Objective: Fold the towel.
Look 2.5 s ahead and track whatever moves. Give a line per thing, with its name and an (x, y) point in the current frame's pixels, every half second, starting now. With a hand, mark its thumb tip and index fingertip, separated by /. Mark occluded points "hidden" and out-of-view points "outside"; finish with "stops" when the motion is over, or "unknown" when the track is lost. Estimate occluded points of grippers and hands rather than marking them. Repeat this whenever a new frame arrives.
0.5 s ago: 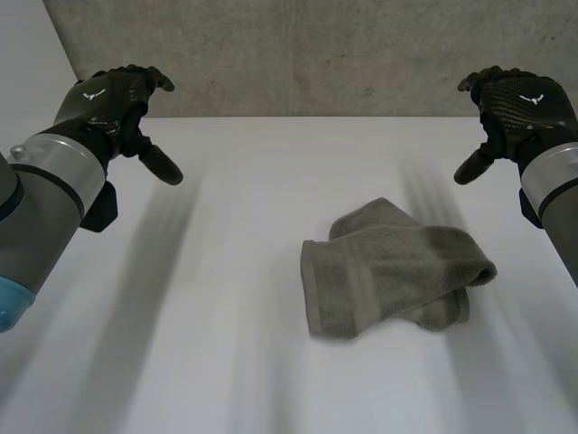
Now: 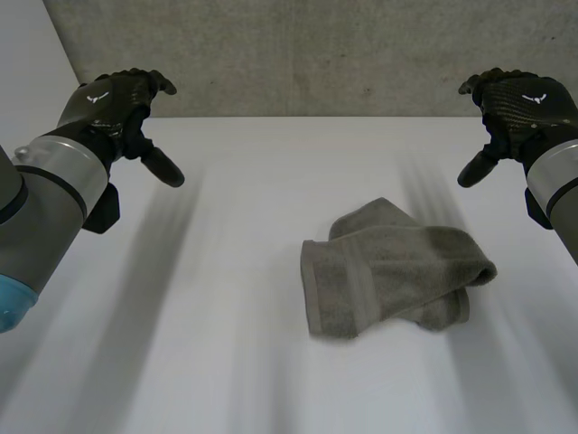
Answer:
gray terry towel: (391, 269) (391, 269) (381, 269) (344, 263) (282, 265) (275, 268)
left hand: (179, 182)/(173, 91) (275, 246)/(296, 168) (302, 273)/(314, 244) (234, 256)/(246, 235) (147, 269)/(162, 239) (180, 248)/(202, 172)
right hand: (463, 182)/(461, 91) (461, 253)/(439, 178) (467, 277)/(447, 208) (472, 269)/(448, 195) (437, 285)/(408, 210) (406, 284)/(376, 209)

